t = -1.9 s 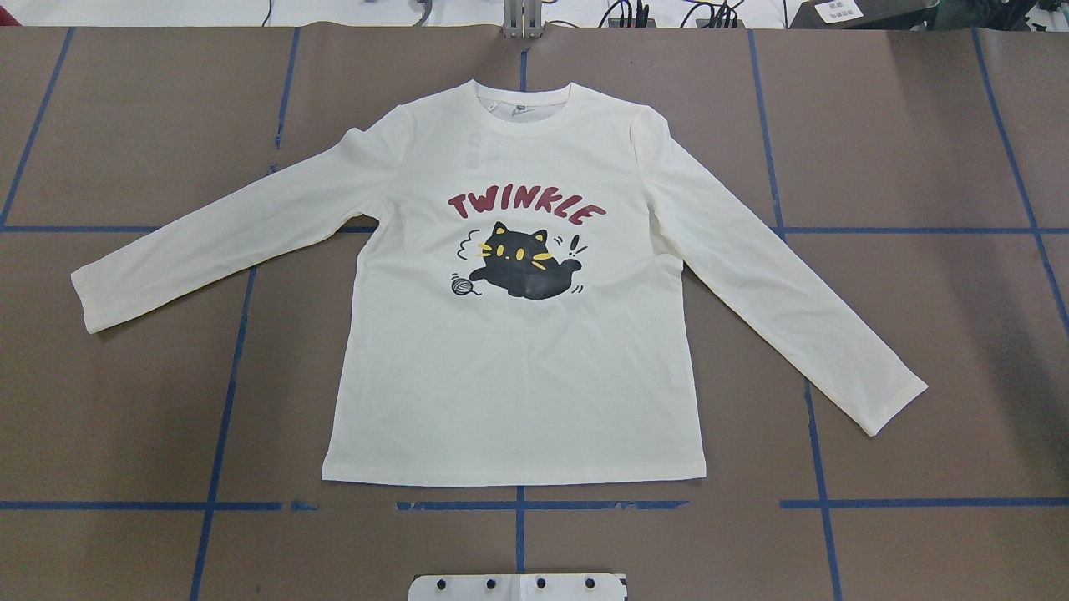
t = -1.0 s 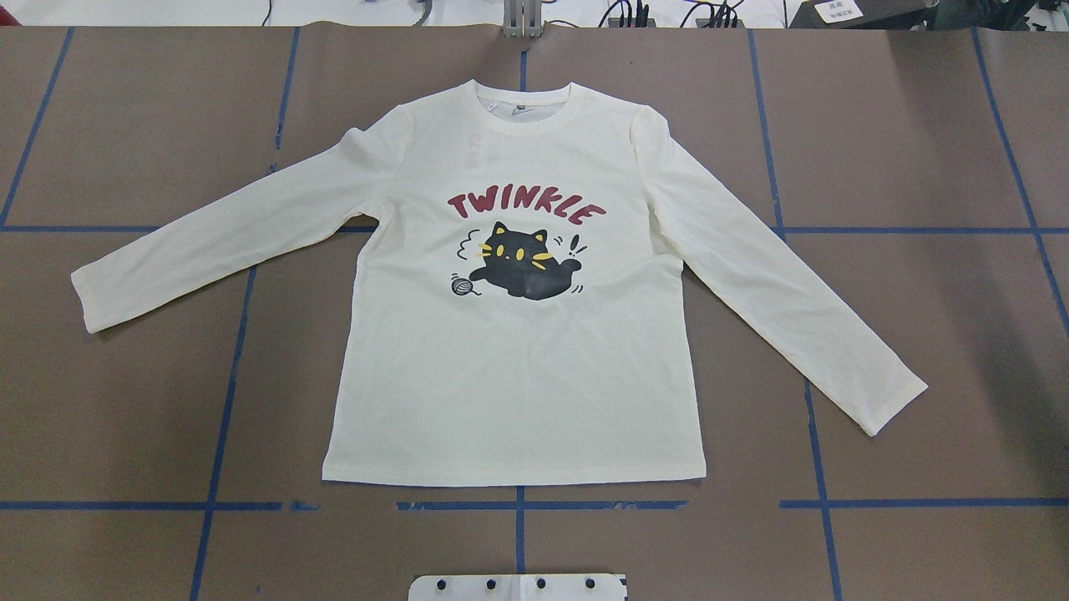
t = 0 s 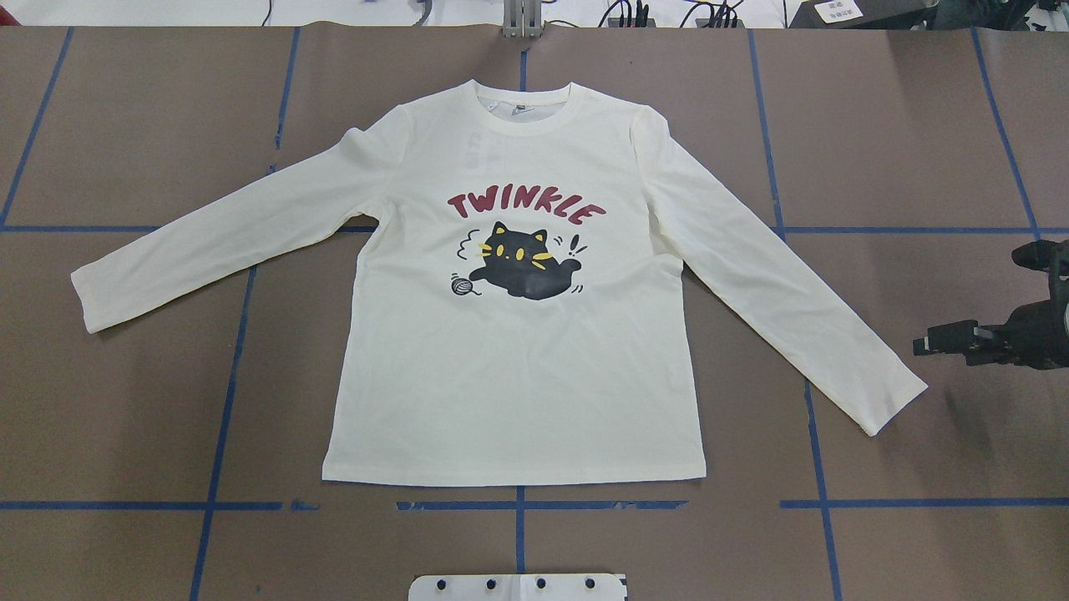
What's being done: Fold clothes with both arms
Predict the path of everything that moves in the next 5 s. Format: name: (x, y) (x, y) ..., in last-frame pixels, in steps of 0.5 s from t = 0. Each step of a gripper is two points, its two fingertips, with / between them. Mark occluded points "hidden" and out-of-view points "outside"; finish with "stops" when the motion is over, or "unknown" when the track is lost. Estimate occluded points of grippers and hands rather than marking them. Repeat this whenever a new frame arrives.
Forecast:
white long-sleeve shirt: (515, 287) (515, 287) (515, 287) (515, 287) (515, 287) (513, 287) (502, 285) (488, 284) (481, 284) stops
robot's right gripper: (915, 347)/(965, 356) (893, 374)/(942, 387) (899, 381)/(942, 393) (900, 382)/(939, 393) (906, 384)/(922, 389) (903, 382)/(904, 383) (761, 304)/(762, 305) (536, 171)/(537, 172) (385, 162)/(386, 162) (341, 180)/(358, 190) (341, 150)/(399, 190)

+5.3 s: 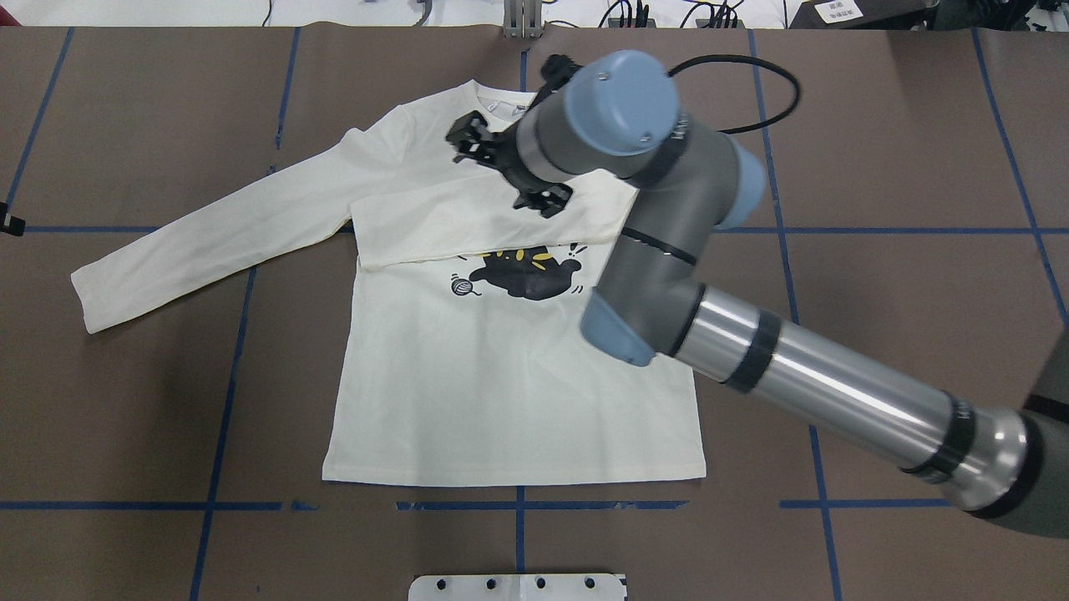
white long-sleeve shirt: (478, 284) (478, 284) (478, 284) (478, 284) (478, 284) (479, 284) (480, 284) (494, 286) (512, 289) stops
robot's left gripper: outside/(22, 229) outside/(31, 247) (20, 253)/(62, 249) (56, 265)/(98, 261) (67, 275)/(107, 272) (93, 271)/(105, 270) (115, 268)/(116, 268) (209, 214)/(211, 214) (430, 160)/(431, 158) (601, 159)/(602, 158) (627, 152)/(629, 150)
robot's right gripper: (455, 157)/(509, 199) (657, 137)/(704, 185) (749, 141)/(795, 186) (757, 151)/(804, 195) (753, 152)/(800, 195) (749, 154)/(796, 196) (733, 157)/(781, 199) (748, 166)/(797, 207) (856, 193)/(906, 225) (893, 209)/(942, 238) (897, 213)/(945, 242)

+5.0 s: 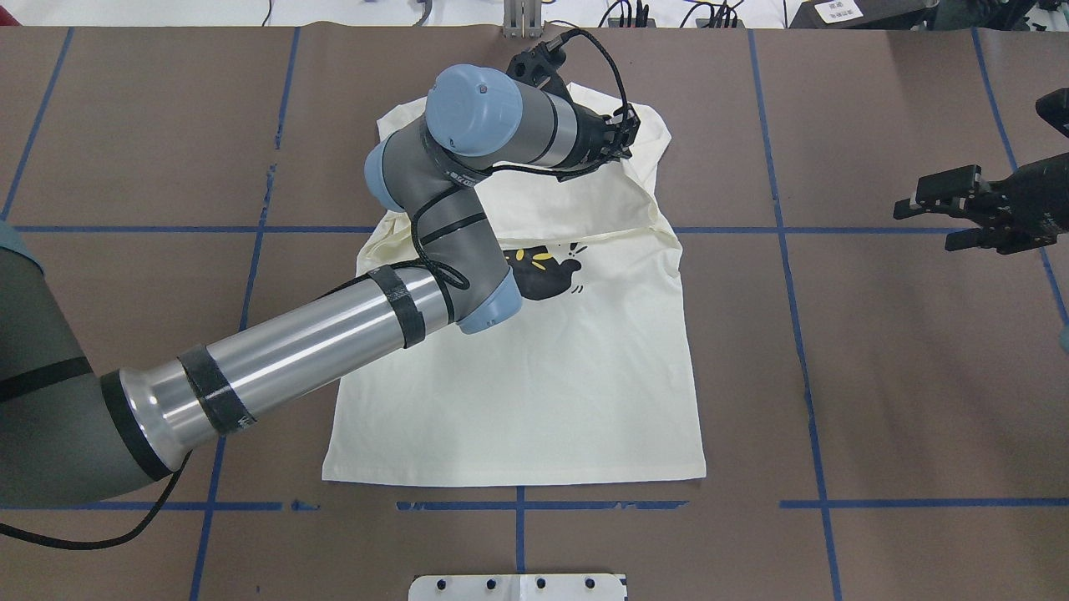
robot's left gripper: (627, 151)/(629, 150) (599, 154)/(624, 130) (507, 191)/(545, 154) (387, 198)/(426, 175) (320, 194)/(362, 181) (304, 192)/(346, 180) stops
robot's right gripper: (897, 213)/(945, 242) (889, 212)/(938, 242) (770, 238)/(819, 271) (650, 296)/(704, 332) (620, 393)/(678, 429) (651, 434)/(706, 472) (669, 448)/(718, 485) (670, 460)/(715, 495) (676, 461)/(715, 492) (681, 456)/(719, 485) (691, 461)/(706, 473)

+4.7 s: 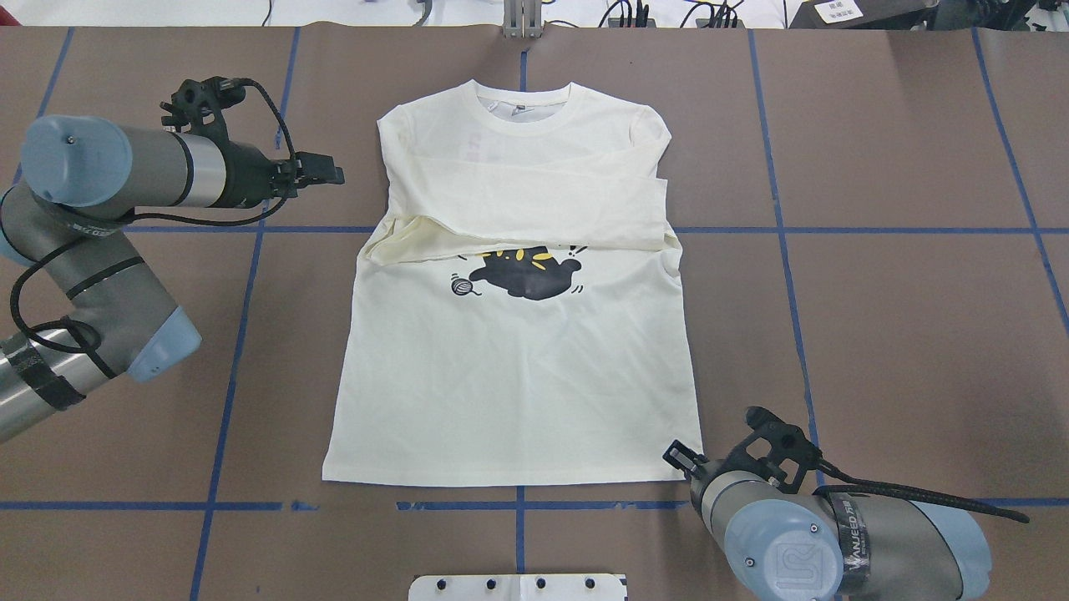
robot's left gripper: (300, 189)/(343, 176) (298, 189)/(342, 177) (314, 219)/(358, 202) (320, 357)/(370, 324) (323, 451)/(376, 419) (318, 462)/(367, 434) (316, 468)/(362, 442) (319, 472)/(358, 450) (322, 471)/(352, 455) (341, 470)/(343, 469) (348, 487)/(350, 486)
robot's right gripper: (684, 455)/(718, 481) (695, 467)/(697, 469) (687, 465)/(688, 466) (687, 461)/(688, 463) (688, 460)/(690, 462) (689, 460)/(691, 461) (690, 460)/(692, 461) (690, 459)/(692, 461) (690, 459)/(692, 460) (690, 458)/(692, 459) (706, 469)/(707, 471)

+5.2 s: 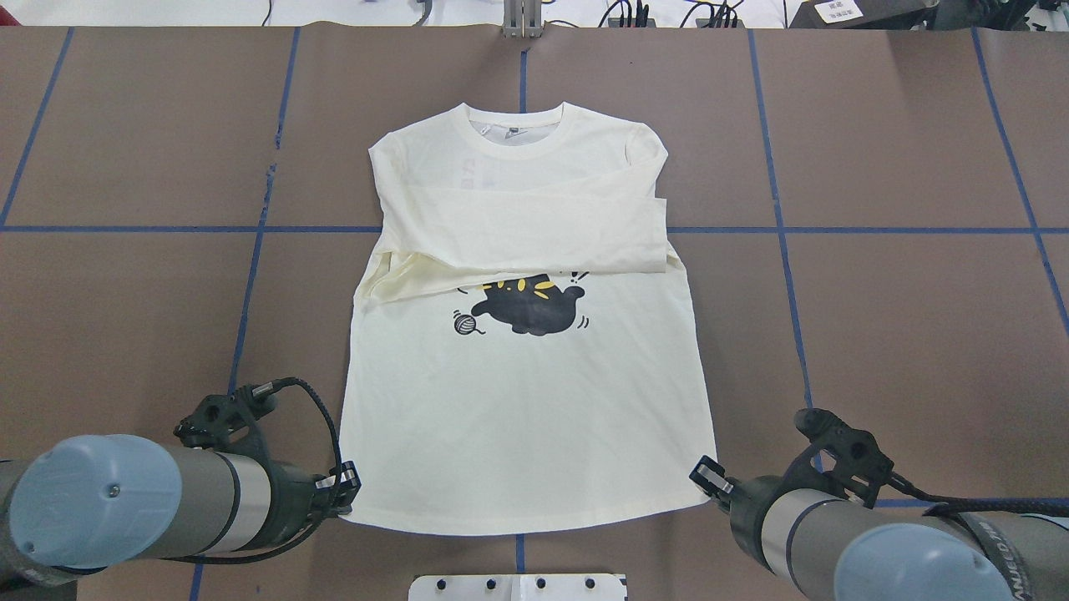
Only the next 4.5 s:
white long-sleeve shirt: (523, 327) (523, 318) (519, 262) (517, 239) (516, 224) stops
robot's left gripper: (347, 501)/(348, 500) (356, 459)/(357, 458) (346, 284)/(347, 283) (327, 194)/(329, 193) (351, 155)/(352, 154) (365, 142)/(367, 141) (368, 142)/(370, 141) (360, 143)/(386, 128) (358, 147)/(389, 126) (348, 153)/(377, 132)
robot's right gripper: (711, 484)/(713, 486) (711, 437)/(714, 438) (680, 273)/(682, 275) (681, 171)/(683, 172) (672, 150)/(674, 151) (668, 149)/(670, 150) (666, 148)/(668, 150) (638, 125)/(662, 141) (657, 156)/(692, 184) (671, 254)/(705, 284)

